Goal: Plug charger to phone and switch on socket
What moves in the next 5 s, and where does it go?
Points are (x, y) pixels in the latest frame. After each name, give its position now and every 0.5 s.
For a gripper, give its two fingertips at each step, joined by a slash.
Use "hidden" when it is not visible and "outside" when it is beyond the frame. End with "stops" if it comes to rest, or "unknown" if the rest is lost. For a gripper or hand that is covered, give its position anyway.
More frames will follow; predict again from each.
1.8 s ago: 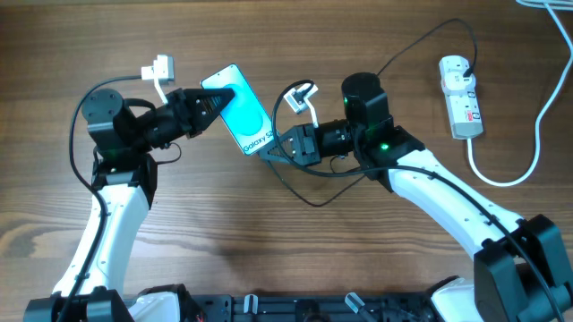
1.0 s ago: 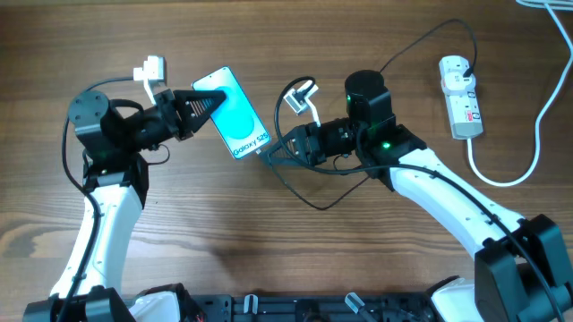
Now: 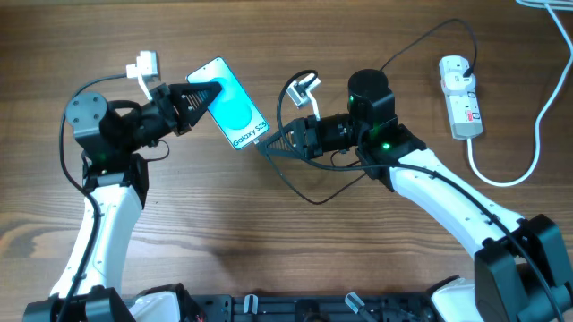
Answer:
black charger cable plug: (260, 147) (260, 147) (260, 147) (261, 148) hidden hidden (323, 159) (275, 164) (255, 161) stops
robot's right gripper: (261, 148)/(261, 148) (261, 148)/(261, 148) (261, 149)/(261, 149) (261, 149)/(261, 149) (333, 144)/(333, 144) (343, 159)/(345, 159) (324, 165)/(324, 165) (278, 170)/(278, 170) (258, 168)/(258, 168) stops

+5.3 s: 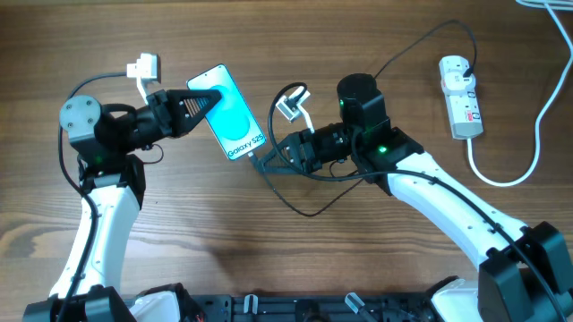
Galaxy S25 phone: (227, 112) (225, 111) (224, 110) (226, 113) (223, 114) (226, 117) (232, 121) (240, 127) (242, 144) (299, 129) (308, 132)
black charger cable plug: (254, 160) (253, 159) (251, 158) (252, 162) (250, 163) (250, 166) (253, 170) (256, 176) (259, 191) (308, 173) (312, 173)
robot's left gripper: (219, 95)/(219, 95) (219, 94)/(219, 94) (217, 94)/(217, 94) (220, 97)/(220, 97) (219, 97)/(219, 97) (223, 100)/(223, 100) (225, 107)/(225, 107) (241, 111)/(241, 111) (236, 128)/(236, 128) (300, 109)/(301, 109) (314, 121)/(315, 121)
robot's right gripper: (257, 167)/(258, 167) (256, 164)/(257, 164) (253, 161)/(253, 160) (257, 173)/(259, 172) (252, 175)/(252, 175) (250, 179)/(250, 178) (253, 181)/(253, 181) (256, 185)/(256, 185) (292, 147)/(301, 147) (374, 158)/(402, 159) (378, 162)/(416, 165)

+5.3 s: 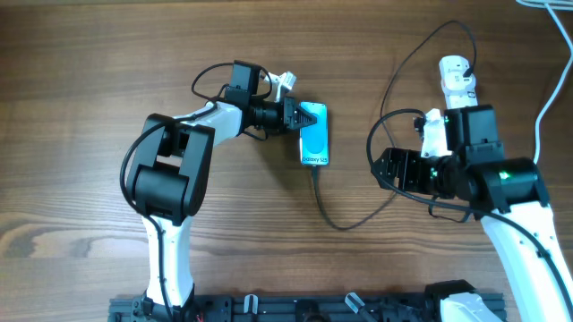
Galaxy S25 phone: (313, 133) (313, 138) (314, 140) (316, 142) (317, 142) (320, 142) (324, 142) stops
robot's left gripper: (317, 121)/(317, 121) (315, 126)/(316, 126) (319, 129)/(320, 128) (319, 131)/(322, 129) (315, 132)/(320, 130) (311, 132)/(318, 129) (308, 133)/(315, 130) (286, 142)/(298, 136) (190, 174)/(231, 169) (122, 258)/(176, 236) (104, 286)/(150, 261)
robot's right gripper: (374, 168)/(414, 174) (369, 170)/(410, 177) (369, 168)/(410, 175) (369, 168)/(410, 175) (369, 168)/(410, 175) (369, 167)/(410, 174) (369, 166)/(410, 173) (368, 161)/(409, 170) (386, 156)/(391, 157) (470, 158)/(470, 158) (482, 167)/(482, 167)

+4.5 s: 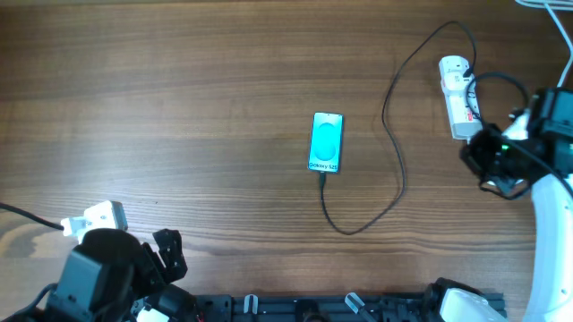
robot's left gripper: (122, 257)/(177, 237) (106, 283)/(153, 258) (99, 291)/(143, 262) (86, 309)/(120, 264) stops
robot's right gripper: (462, 156)/(462, 157) (483, 166)/(483, 166) (481, 163)/(484, 166) (494, 118)/(494, 119) (470, 94)/(471, 94) (479, 91)/(479, 91) (471, 92)/(472, 92) (493, 59)/(493, 59) (482, 186)/(482, 187) (436, 239)/(489, 253) (405, 190)/(452, 161)

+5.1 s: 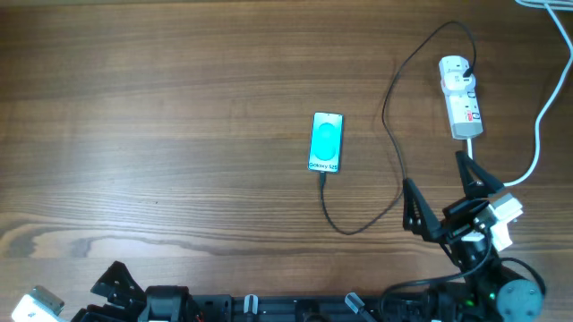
robot's left gripper: (86, 310)/(120, 265) (86, 310)/(120, 265) (86, 310)/(120, 265) (96, 243)/(121, 205) (133, 189)/(158, 165) (145, 179)/(186, 169) (150, 177)/(193, 170) stops
robot's right gripper: (408, 178)/(457, 152) (432, 158)/(467, 167) (437, 157)/(470, 168) (437, 157)/(470, 168) (437, 157)/(470, 168) (437, 157)/(470, 168) (437, 157)/(470, 168) (442, 157)/(475, 169) (405, 166)/(454, 161) (407, 167)/(457, 160) (420, 164)/(472, 162)

